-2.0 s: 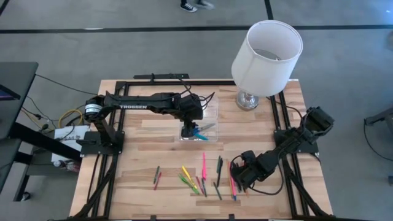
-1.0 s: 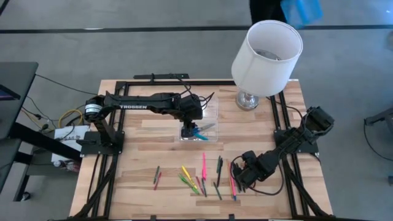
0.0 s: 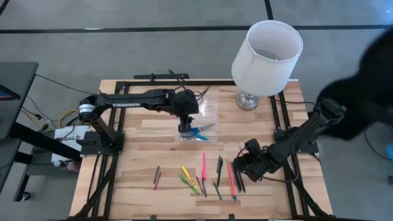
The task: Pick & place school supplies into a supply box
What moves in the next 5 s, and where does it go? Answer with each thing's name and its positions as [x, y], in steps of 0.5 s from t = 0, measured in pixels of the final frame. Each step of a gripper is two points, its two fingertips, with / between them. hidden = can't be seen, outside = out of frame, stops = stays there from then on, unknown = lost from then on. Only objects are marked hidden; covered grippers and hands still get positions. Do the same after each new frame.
orange pencil: [244, 160] [232, 140] [216, 122] [208, 124] [204, 127] stops
robot's left gripper: [194, 111]/[194, 118] [179, 91]/[181, 98] [173, 98]/[175, 104] [169, 99]/[173, 106] [168, 102]/[172, 108] [167, 103]/[170, 110] [159, 122]/[163, 127] [159, 153]/[164, 156] [158, 171]/[162, 173] [156, 170]/[159, 172] [155, 168]/[159, 170]
robot's right gripper: [243, 157]/[243, 157] [232, 138]/[232, 138] [212, 117]/[212, 117] [203, 122]/[203, 122] [201, 128]/[201, 127] [200, 131]/[200, 128] [219, 127]/[220, 125] [232, 130]/[232, 127] [236, 130]/[237, 128] stops

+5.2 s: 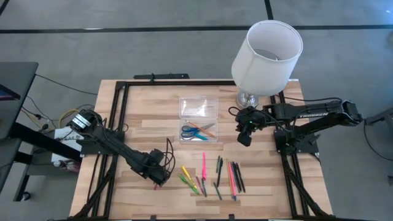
robot's left gripper: [155, 168]/[158, 170] [154, 170]/[157, 172] [155, 174]/[158, 176] [153, 176]/[157, 178] [153, 177]/[156, 179] [153, 178]/[155, 179] [155, 177]/[155, 177] [159, 167]/[160, 168] [178, 145]/[178, 145] [191, 125]/[191, 125] [198, 120]/[198, 121]
robot's right gripper: [236, 130]/[237, 128] [236, 130]/[237, 128] [236, 132]/[237, 129] [236, 132]/[237, 130] [236, 132]/[237, 130] [236, 132]/[237, 130] [236, 132]/[237, 130] [233, 131]/[234, 129] [231, 131]/[232, 129] [229, 130]/[230, 128] [226, 127]/[227, 125]

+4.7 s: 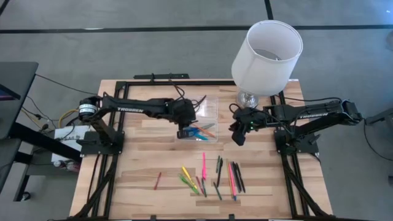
robot's left gripper: [191, 123]/[191, 123] [198, 125]/[198, 125] [199, 123]/[199, 124] [196, 120]/[196, 125] [186, 127]/[186, 132] [177, 132]/[178, 138] [175, 124]/[177, 130] [176, 123]/[177, 129] stops
robot's right gripper: [229, 129]/[230, 127] [225, 126]/[226, 124] [224, 131]/[225, 129] [226, 132]/[227, 130] [236, 149]/[237, 148] [241, 161]/[243, 159] [240, 174]/[242, 173] [240, 177]/[242, 176] [244, 174]/[246, 173] [248, 173]/[248, 173] [245, 165]/[245, 165]

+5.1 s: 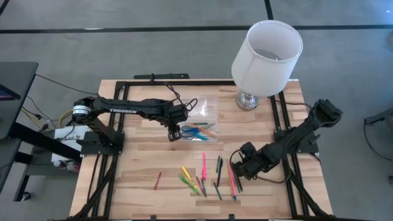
black pen: hidden [235, 141] [225, 137] [215, 133] [207, 130] [206, 132] stops
robot's left gripper: [177, 122]/[178, 128] [172, 130]/[174, 135] [170, 131]/[172, 137] [165, 124]/[169, 129] [165, 125]/[169, 130] [159, 136]/[163, 141] [156, 152]/[161, 154] [163, 175]/[168, 178] [158, 182]/[162, 184] [157, 176]/[160, 178] [156, 180]/[159, 182]
robot's right gripper: [244, 162]/[244, 162] [232, 135]/[232, 135] [210, 123]/[210, 123] [204, 128]/[204, 128] [204, 128]/[205, 125] [210, 125]/[212, 121] [231, 127]/[233, 123] [231, 132]/[233, 128] stops

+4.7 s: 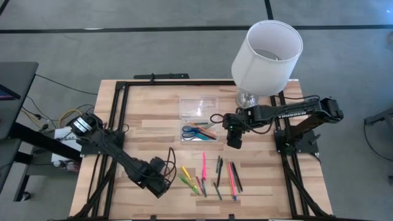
red crayon: hidden hidden [157, 181] [157, 181] [156, 180] hidden hidden hidden hidden hidden [203, 125]
robot's left gripper: [156, 177]/[159, 179] [155, 178]/[159, 181] [156, 180]/[159, 182] [156, 181]/[159, 183] [158, 180]/[158, 181] [163, 176]/[163, 177] [172, 162]/[173, 162] [188, 131]/[188, 132] [198, 121]/[198, 121] [201, 125]/[201, 125] [203, 121]/[202, 125]
robot's right gripper: [230, 133]/[231, 129] [230, 134]/[231, 129] [230, 134]/[231, 130] [230, 134]/[231, 130] [230, 134]/[231, 130] [230, 134]/[231, 130] [230, 134]/[231, 130] [229, 134]/[231, 130] [229, 137]/[232, 133] [229, 139]/[232, 136] [229, 142]/[232, 139]

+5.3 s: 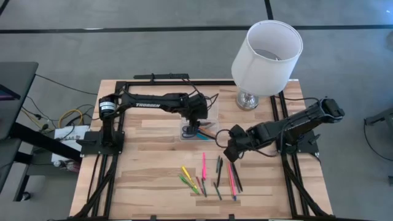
black pen: [238, 177] [238, 177] [238, 177] hidden hidden hidden hidden hidden hidden [238, 161] [225, 147]
dark gray-green crayon: [218, 165] [218, 165] [218, 165] [218, 165] [218, 165] [217, 164] [211, 164] [206, 164] stops
robot's left gripper: [202, 118]/[201, 124] [203, 121]/[202, 126] [206, 122]/[205, 127] [205, 123]/[205, 128] [205, 123]/[205, 128] [205, 123]/[204, 128] [205, 123]/[204, 128] [204, 124]/[203, 129] [202, 119]/[202, 124] [195, 106]/[195, 111] [190, 110]/[191, 115]
robot's right gripper: [232, 148]/[235, 145] [239, 166]/[243, 163] [236, 175]/[240, 173] [236, 177]/[240, 175] [238, 175]/[241, 173] [236, 175]/[240, 173] [239, 176]/[241, 175] [243, 177]/[243, 176] [244, 173]/[244, 173] [237, 155]/[237, 154] [221, 132]/[222, 132]

